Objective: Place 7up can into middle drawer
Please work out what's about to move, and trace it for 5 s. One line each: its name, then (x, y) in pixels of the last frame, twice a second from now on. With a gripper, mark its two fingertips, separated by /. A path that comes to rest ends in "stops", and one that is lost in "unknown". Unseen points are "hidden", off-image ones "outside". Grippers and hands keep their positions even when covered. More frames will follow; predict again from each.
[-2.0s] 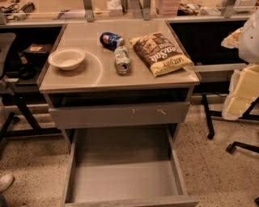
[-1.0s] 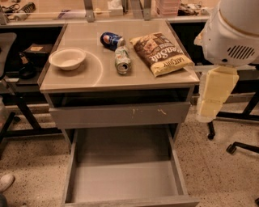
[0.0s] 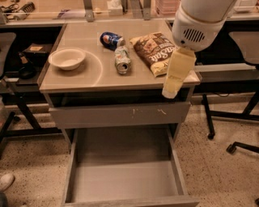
robot gripper with yellow fingers: (169, 95)/(176, 36) (158, 92)/(170, 35) (148, 88)/(163, 34) (138, 85)/(156, 34) (130, 83)/(148, 33) (121, 80)/(141, 32) (112, 70)/(140, 29) (107, 60)/(141, 31) (106, 57)/(142, 32) (100, 56)/(137, 35) (98, 57)/(135, 39)

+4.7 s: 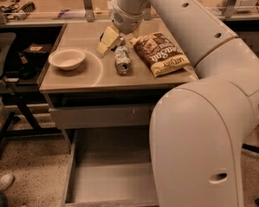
green and silver 7up can: (122, 60) (122, 60) (122, 60) (122, 60) (122, 60) (123, 60) (124, 57) (123, 56) (121, 53) (122, 46) (124, 55)
robot gripper with yellow fingers: (99, 56)/(136, 36) (97, 58)/(134, 41) (96, 61)/(132, 45) (100, 63)/(133, 46) (106, 64)/(138, 48) (111, 67)/(138, 53) (118, 68)/(132, 58) (118, 66)/(130, 57) (116, 64)/(127, 54) (120, 59)/(130, 49) (123, 68)/(133, 57)

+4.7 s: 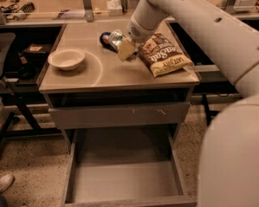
green and silver 7up can: (123, 46) (125, 59) (127, 70) (131, 80) (134, 90) (130, 109) (127, 124) (123, 139) (120, 147) (117, 153) (111, 163)
robot gripper with yellow fingers: (121, 59)/(132, 48) (124, 73)/(134, 61) (126, 85)/(137, 73) (129, 95)/(140, 83) (132, 106)/(142, 93) (127, 126)/(139, 112) (124, 141)/(136, 127) (120, 155)/(131, 142) (117, 162)/(128, 149) (113, 167)/(124, 155) (108, 177)/(118, 166)

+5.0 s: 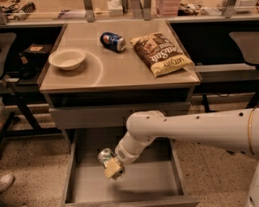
green and silver 7up can: (111, 163) (110, 167) (108, 175) (108, 177) (107, 178) (107, 177) (108, 176) (110, 176) (110, 176) (111, 176) (115, 175)
robot gripper with yellow fingers: (108, 177)/(118, 166) (106, 180)/(116, 169) (104, 188)/(114, 177) (103, 188)/(114, 178) (103, 188)/(113, 179) (103, 187)/(113, 177) (104, 186)/(114, 177) (105, 185)/(116, 176) (106, 185)/(116, 176) (104, 185)/(118, 176) (100, 185)/(124, 175)

